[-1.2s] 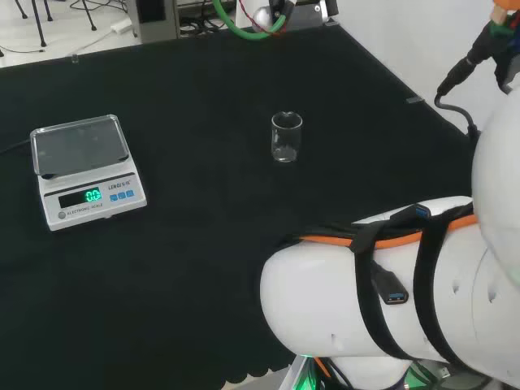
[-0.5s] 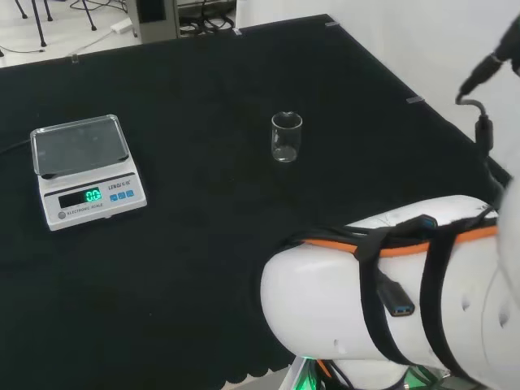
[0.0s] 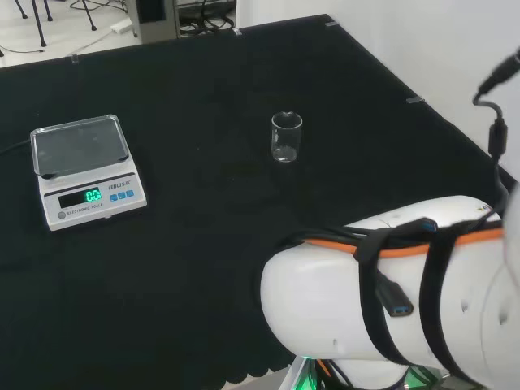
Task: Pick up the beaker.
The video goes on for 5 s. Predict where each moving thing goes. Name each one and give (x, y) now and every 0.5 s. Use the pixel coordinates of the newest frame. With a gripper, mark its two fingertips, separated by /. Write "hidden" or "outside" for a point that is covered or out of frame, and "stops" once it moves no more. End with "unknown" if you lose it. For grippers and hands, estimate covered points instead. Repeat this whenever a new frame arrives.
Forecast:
robot gripper: outside outside outside (216, 56)/(306, 56) (232, 71)/(316, 70) (248, 85)/(325, 83) (258, 87)/(334, 87) (260, 93)/(337, 95) (258, 107)/(334, 108) (256, 120)/(331, 122) (254, 134)/(324, 135)

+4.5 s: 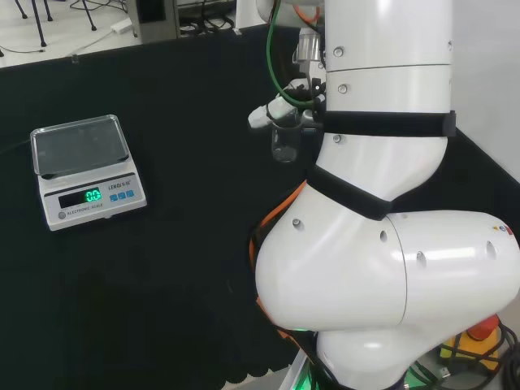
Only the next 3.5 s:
clear glass beaker: (286, 137) (285, 139) (284, 141) (286, 143) (288, 141) (284, 127) (265, 99) (222, 74)
robot gripper: (256, 120)/(331, 122) (254, 134)/(324, 135) (252, 148)/(316, 148) (261, 151)/(310, 149) (266, 149)/(307, 147) (262, 133)/(303, 132) (242, 106)/(285, 105) (199, 80)/(242, 79)

